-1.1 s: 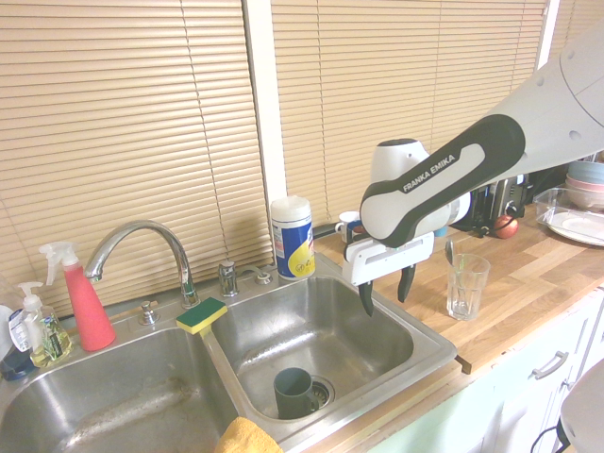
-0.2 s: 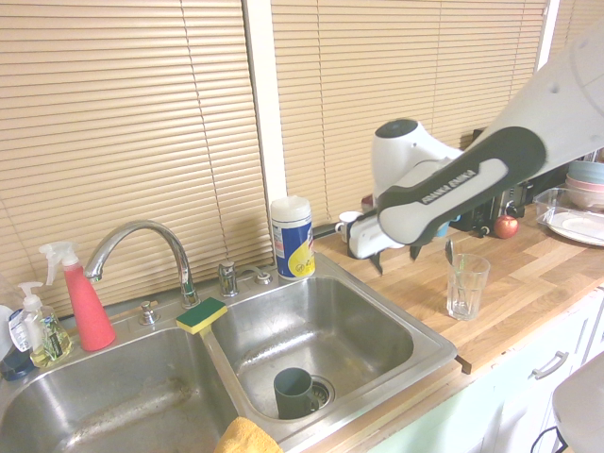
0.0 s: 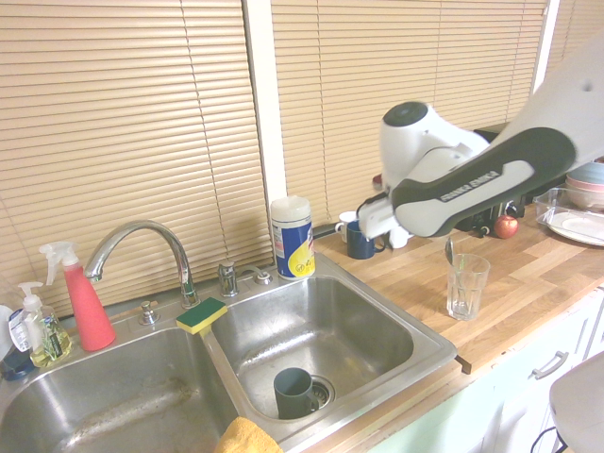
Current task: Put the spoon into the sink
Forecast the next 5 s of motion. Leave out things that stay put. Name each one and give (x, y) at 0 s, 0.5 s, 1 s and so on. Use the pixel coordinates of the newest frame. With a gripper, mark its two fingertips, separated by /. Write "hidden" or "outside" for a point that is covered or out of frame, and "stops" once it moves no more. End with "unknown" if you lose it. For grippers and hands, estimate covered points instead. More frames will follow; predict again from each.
metal spoon with green handle: (457, 275) (457, 275) (457, 275) (457, 275) (457, 275) (457, 275) (456, 275) (460, 265) (466, 252) (465, 230) (385, 218)
robot gripper: (392, 250)/(425, 237) (406, 246)/(440, 234) (420, 243)/(455, 232) (427, 253)/(461, 241) (432, 258)/(463, 248) (440, 260)/(460, 253) (445, 260)/(451, 257) (451, 250)/(453, 249) (458, 238)/(461, 237) (453, 217)/(457, 216) (366, 201)/(370, 200)

